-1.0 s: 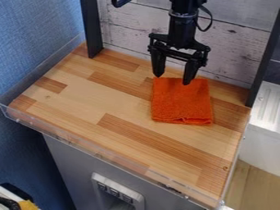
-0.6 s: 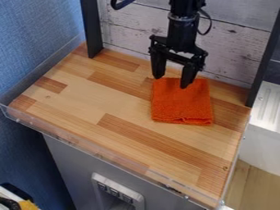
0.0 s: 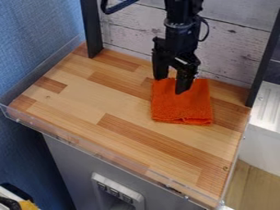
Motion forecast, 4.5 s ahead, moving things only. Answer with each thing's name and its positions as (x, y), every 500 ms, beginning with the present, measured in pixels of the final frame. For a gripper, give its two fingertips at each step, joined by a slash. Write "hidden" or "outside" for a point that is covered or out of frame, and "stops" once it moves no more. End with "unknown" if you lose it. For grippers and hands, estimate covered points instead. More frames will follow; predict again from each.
orange folded cloth: (181, 101) (181, 101) (181, 101) (181, 101) (181, 101) (181, 101) (181, 101) (180, 103) (170, 106) (160, 109)
black robot gripper: (161, 80)/(179, 93) (171, 79)/(184, 92) (178, 89)/(181, 96) (180, 91)/(181, 94) (181, 91)/(182, 94) (174, 95)/(175, 98) (170, 103)/(171, 106) (168, 108)/(170, 110) (158, 114)/(161, 116) (149, 118)/(151, 120)

